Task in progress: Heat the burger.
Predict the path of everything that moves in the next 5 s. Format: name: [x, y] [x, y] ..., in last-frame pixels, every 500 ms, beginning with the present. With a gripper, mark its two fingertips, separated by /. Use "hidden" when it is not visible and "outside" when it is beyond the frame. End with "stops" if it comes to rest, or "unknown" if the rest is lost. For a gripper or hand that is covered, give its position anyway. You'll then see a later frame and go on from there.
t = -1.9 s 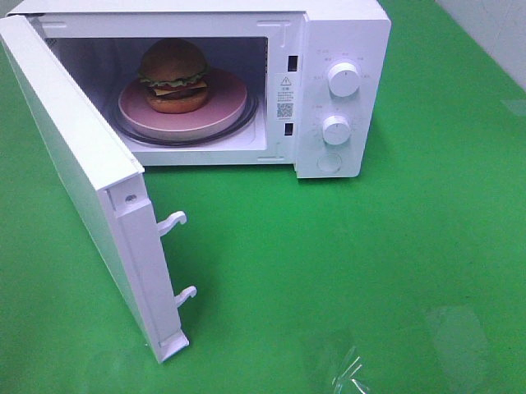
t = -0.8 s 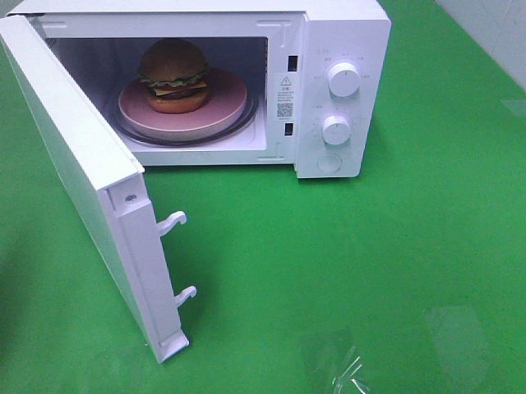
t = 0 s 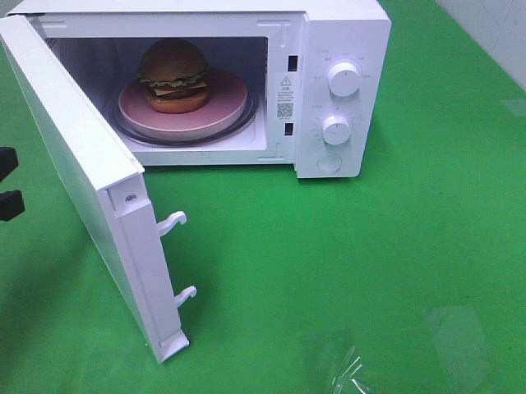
white microwave door: [87, 174] [127, 156] [145, 130] [164, 103] [166, 99] stops
left gripper: [22, 202]/[16, 157] [85, 188]/[82, 147] [150, 159]/[139, 124] [214, 130]/[196, 102] [268, 129]/[251, 99] [284, 129]/[261, 106] [235, 162]/[186, 141] [186, 195]/[112, 176] [156, 215]/[67, 197] outside outside

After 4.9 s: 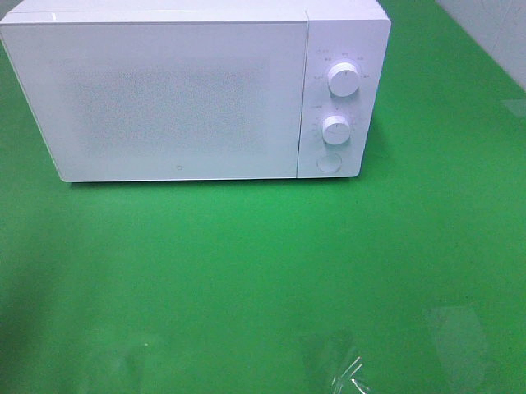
right gripper: outside outside outside outside outside outside outside outside outside [482, 95]/[490, 54] [440, 113]/[454, 74]

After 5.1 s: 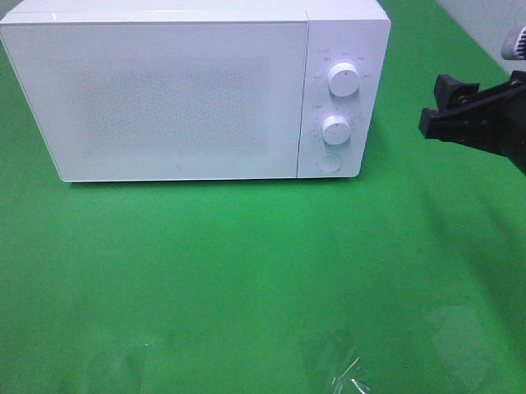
right gripper: [424, 120]/[441, 81] [378, 136]/[434, 138] [358, 160]/[419, 163] [336, 153]/[392, 153] [321, 133]/[371, 134] [310, 123]/[360, 124] [307, 124]/[358, 125] [306, 126]/[358, 128] [321, 127]/[350, 129] [321, 127]/[350, 129] [327, 121]/[344, 136]

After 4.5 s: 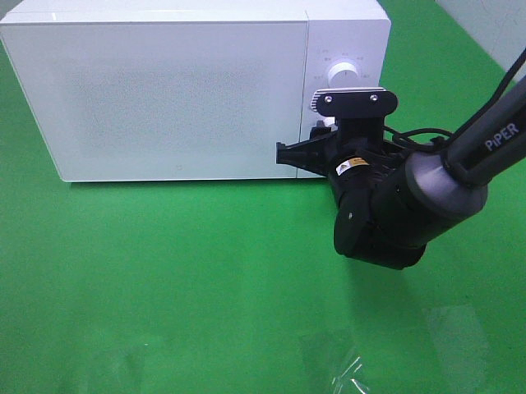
right gripper: [321, 127]/[350, 129] [327, 121]/[344, 136] [334, 116]/[337, 144] [335, 116]/[336, 144] [336, 116]/[335, 144] [337, 116]/[334, 144] [332, 125]/[339, 136] [326, 134]/[344, 129] [322, 146]/[348, 126] [321, 172]/[344, 141] [373, 205]/[404, 164]

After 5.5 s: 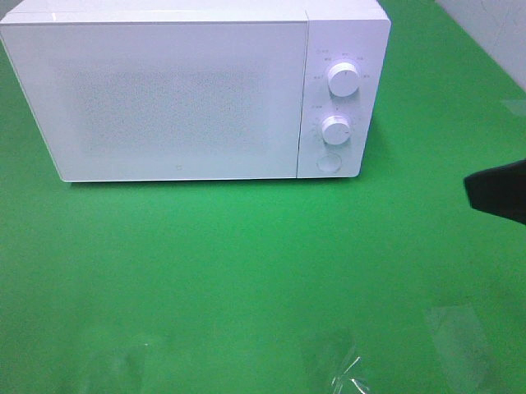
right gripper: [466, 184]/[501, 176] outside outside outside outside outside outside [494, 99]/[510, 108] [450, 150]/[468, 175] [401, 165]/[427, 170] [361, 165]/[385, 168]

